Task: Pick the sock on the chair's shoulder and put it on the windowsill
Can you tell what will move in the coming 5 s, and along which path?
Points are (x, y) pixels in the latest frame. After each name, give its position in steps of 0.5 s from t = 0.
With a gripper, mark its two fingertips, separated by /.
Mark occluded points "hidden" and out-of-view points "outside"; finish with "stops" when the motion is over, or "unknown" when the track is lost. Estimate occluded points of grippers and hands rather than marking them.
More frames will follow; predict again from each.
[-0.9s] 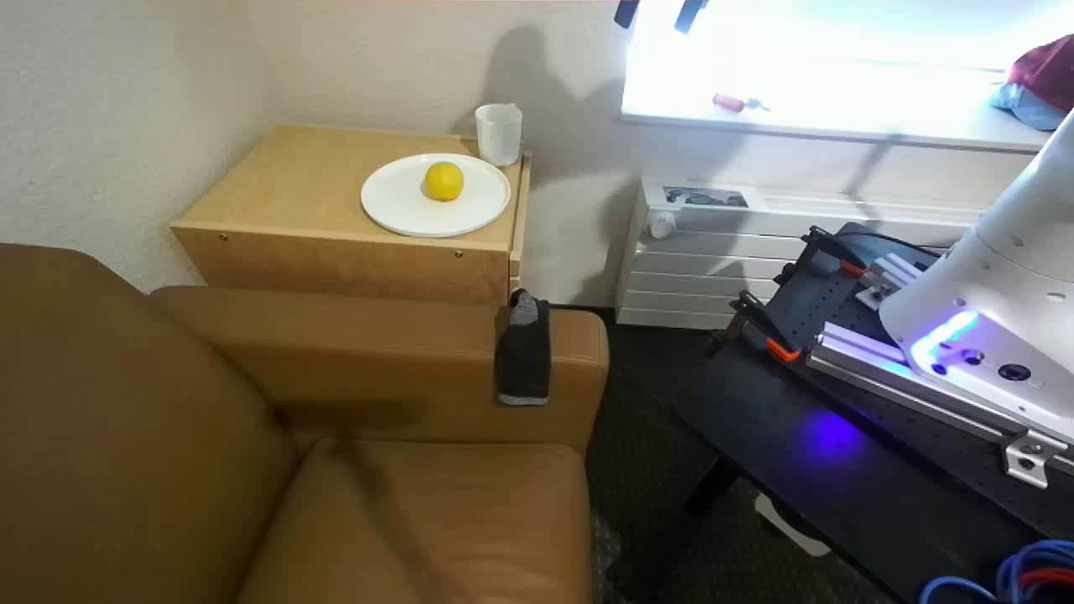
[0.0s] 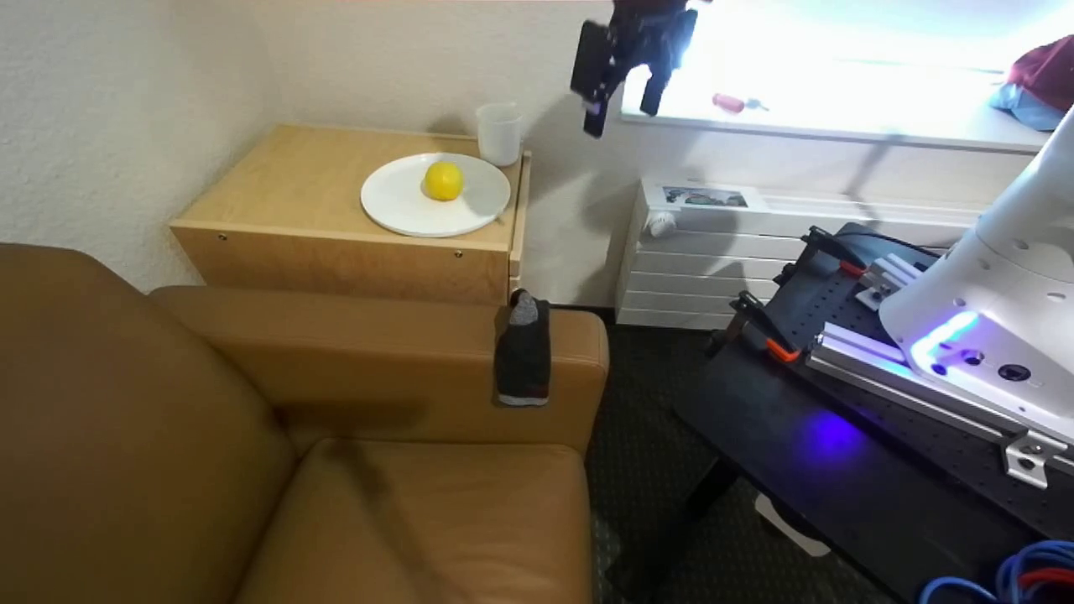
dark gray sock: (524, 347) (524, 347) (524, 347) (524, 347) (524, 347) (524, 347) (526, 345) (546, 327) (613, 248) (657, 229) (665, 164)
gripper: (642, 111)/(594, 131) (638, 168)/(587, 210) (630, 198)/(576, 236) (570, 265)/(508, 283) (546, 297)/(486, 307) (537, 305)/(499, 311) (540, 311)/(534, 312) (558, 290)/(555, 291) (643, 209)/(640, 210) (685, 192)/(681, 192) (681, 121)/(679, 120)

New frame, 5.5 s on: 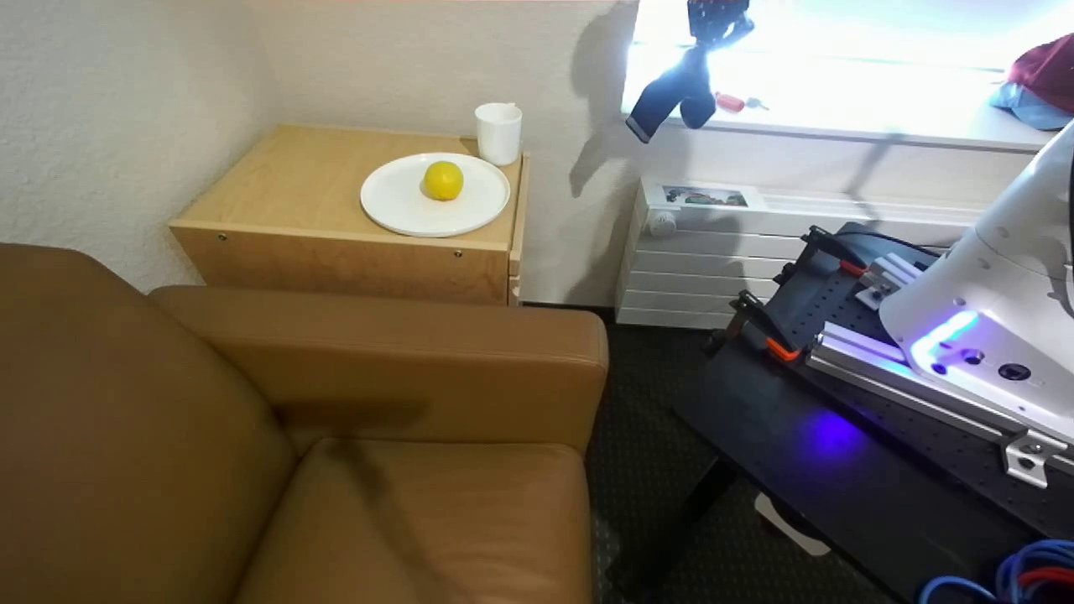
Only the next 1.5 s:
dark gray sock: (673, 94) (677, 69) stops
gripper: (697, 70)/(695, 69) (692, 54)/(691, 53) (695, 51)/(695, 50) (664, 65)/(665, 64)

